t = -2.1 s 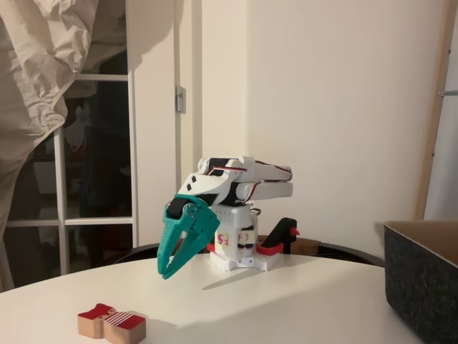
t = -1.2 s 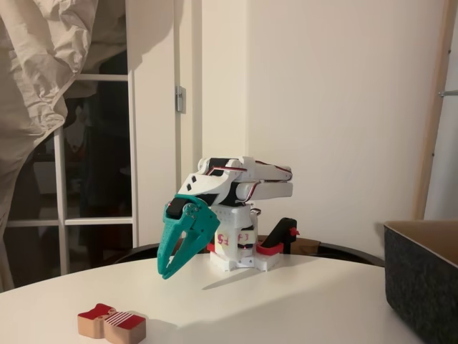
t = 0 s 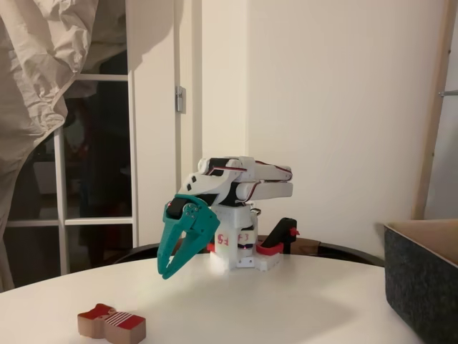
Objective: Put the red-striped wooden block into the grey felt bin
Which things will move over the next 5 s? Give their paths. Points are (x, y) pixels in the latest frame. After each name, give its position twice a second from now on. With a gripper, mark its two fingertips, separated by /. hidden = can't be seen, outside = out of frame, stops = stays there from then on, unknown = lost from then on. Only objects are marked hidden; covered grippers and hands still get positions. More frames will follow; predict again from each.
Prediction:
gripper: (133, 236)/(133, 236) (133, 236)/(133, 236) (133, 236)/(133, 236) (132, 232)/(132, 232) (128, 166)/(128, 166) (114, 110)/(108, 105) (82, 235)/(49, 210) (121, 268)/(73, 254) (85, 296)/(23, 280) (59, 302)/outside (70, 321)/(10, 309)

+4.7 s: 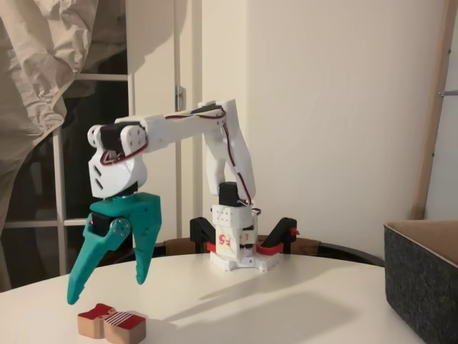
red-striped wooden block: (112, 323) (112, 323) (112, 323) (112, 323) (112, 323) (112, 323) (114, 323) (114, 322) (111, 324) (96, 306) (77, 253)
gripper: (62, 313)/(3, 299) (82, 326)/(21, 317) outside outside outside outside outside outside outside (21, 330)/(5, 324) (4, 243)/outside

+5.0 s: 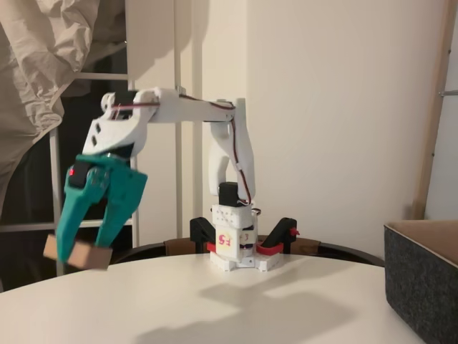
red-striped wooden block: (77, 253) (158, 214) (240, 175) (352, 159) (432, 185) (455, 212) hidden hidden hidden hidden hidden
gripper: (4, 243)/outside (46, 156)/(31, 143) (198, 104)/(183, 88) (430, 93)/(427, 76) outside outside outside outside (428, 111)/(440, 81) (176, 84)/(150, 62) (103, 170)/(88, 159)

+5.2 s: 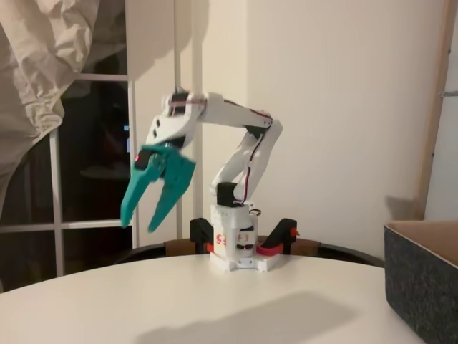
gripper: (92, 204)/(78, 193) (97, 207)/(88, 196) (114, 217)/(107, 206) (121, 227)/(115, 218) (127, 235)/(127, 234) stops

